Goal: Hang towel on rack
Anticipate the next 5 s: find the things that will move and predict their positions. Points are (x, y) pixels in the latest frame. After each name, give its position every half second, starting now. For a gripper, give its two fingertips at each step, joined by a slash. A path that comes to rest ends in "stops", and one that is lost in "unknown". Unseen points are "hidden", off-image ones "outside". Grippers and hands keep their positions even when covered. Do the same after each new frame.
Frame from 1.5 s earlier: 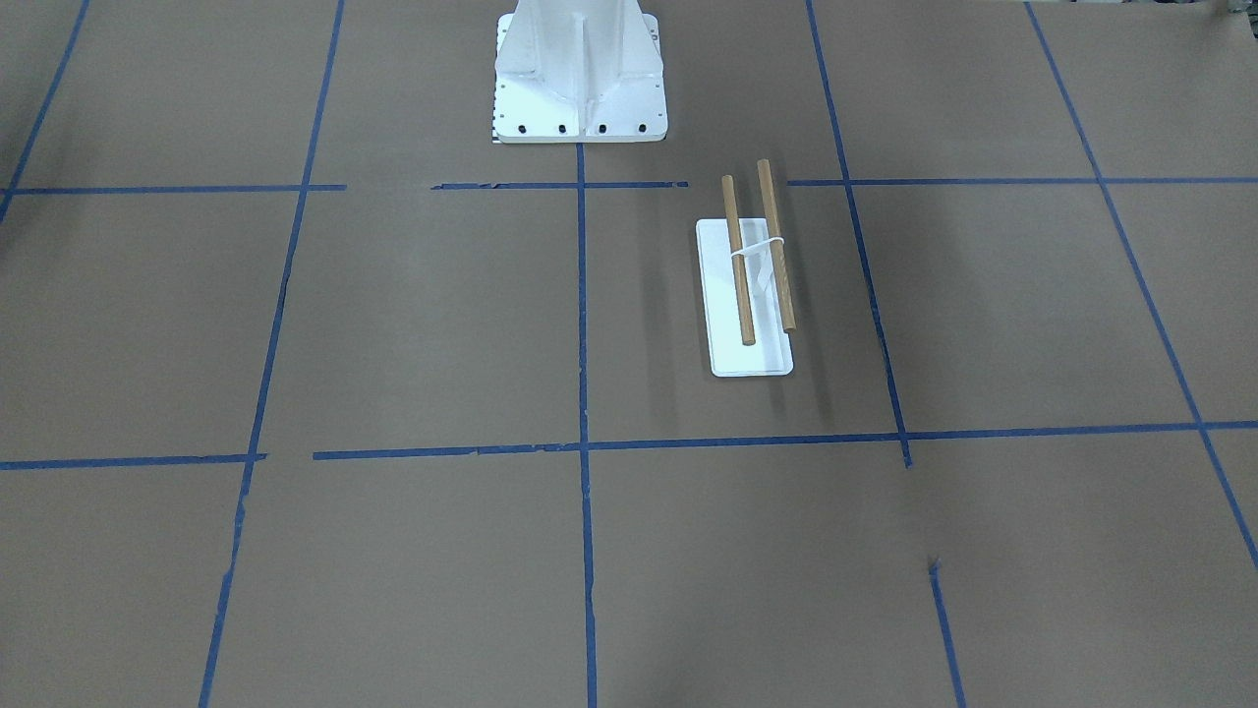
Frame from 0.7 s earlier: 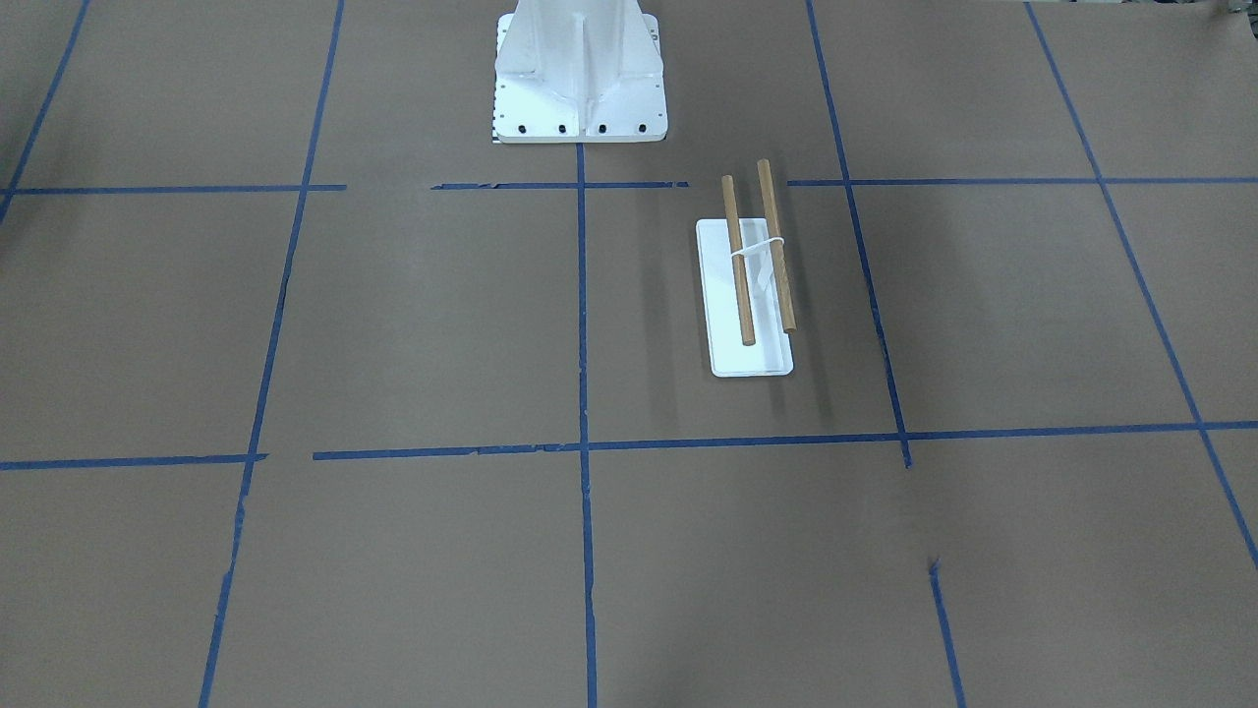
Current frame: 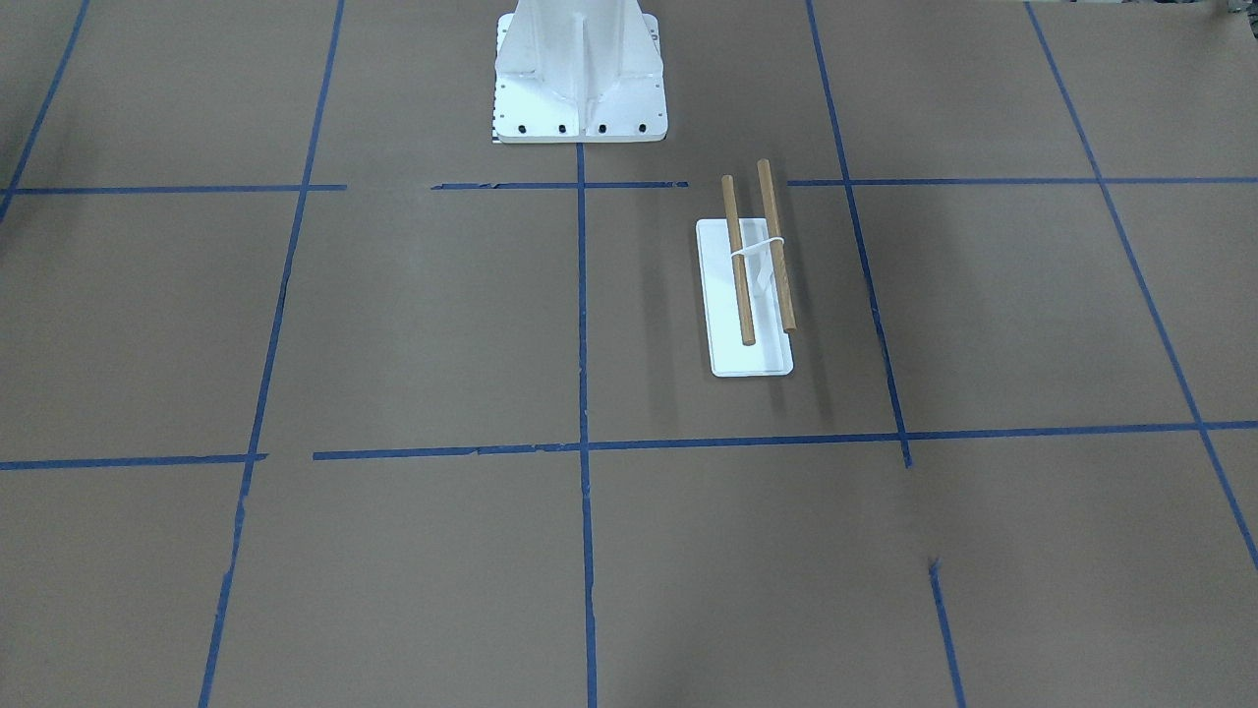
purple towel: hidden hidden hidden hidden (157, 265) (342, 250) (461, 227) (542, 204) (559, 197) (570, 190) (574, 184)
robot's left gripper: outside outside outside outside outside/(1244, 292) (1084, 279)/(1039, 286) (883, 233)/(851, 261) (741, 180)/(708, 218) (671, 170)/(640, 214) (653, 164)/(628, 212) (640, 167)/(616, 210)
robot's right gripper: outside outside outside outside (24, 184)/(23, 184) (285, 151)/(284, 151) (459, 112)/(458, 112) (512, 100)/(511, 100) (535, 91)/(534, 91) (550, 79)/(549, 79) (562, 68)/(561, 68)

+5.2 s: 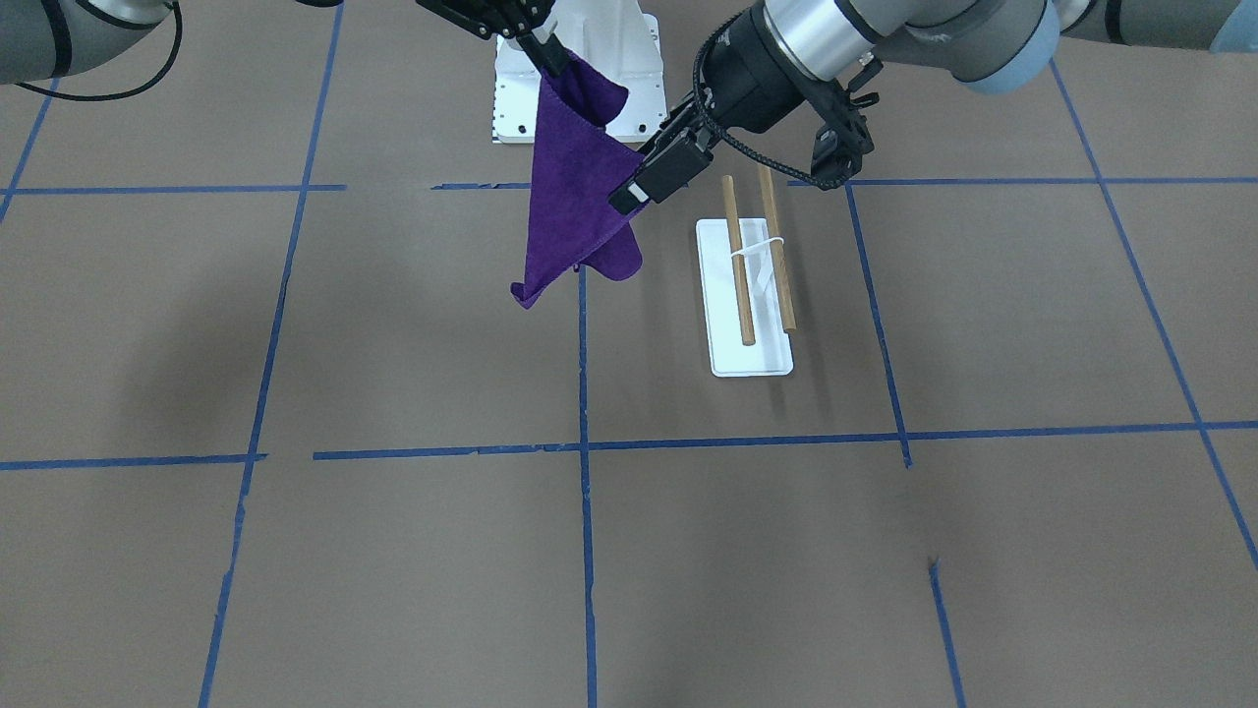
purple towel: (576, 181) (572, 177) (618, 236) (663, 282) (689, 271) (715, 259) (741, 250) (768, 253) (764, 262) (741, 272) (739, 273)
robot's left gripper: (637, 165)/(615, 206) (620, 184)/(618, 188) (622, 181)/(621, 182) (620, 179)/(619, 179) (643, 137)/(642, 137) (757, 175)/(756, 175) (862, 210)/(862, 210) (901, 222)/(901, 223) (921, 255)/(921, 255) (941, 260)/(920, 278) (1014, 270)/(970, 277)
robot's right gripper: (563, 68)/(561, 68) (562, 63)/(561, 64) (531, 68)/(513, 75) (453, 102)/(381, 125) (355, 198)/(278, 210) (344, 232)/(267, 240) (336, 253)/(258, 259) (332, 259)/(255, 264) (332, 259)/(254, 264) (313, 266)/(235, 270) (173, 299)/(83, 306)

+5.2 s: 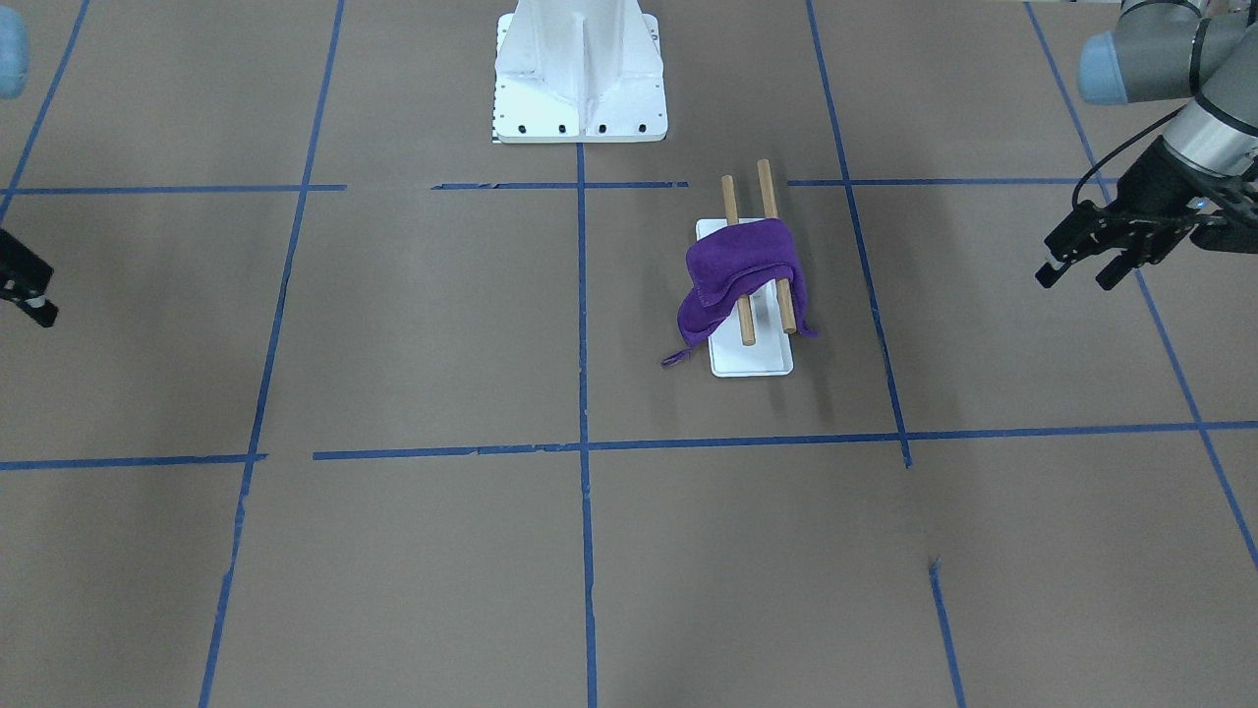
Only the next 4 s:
robot's left gripper: (1091, 287)/(1036, 284) outside/(1206, 250) outside outside outside outside outside outside outside
robot's right gripper: (60, 318)/outside outside outside outside outside outside outside outside outside

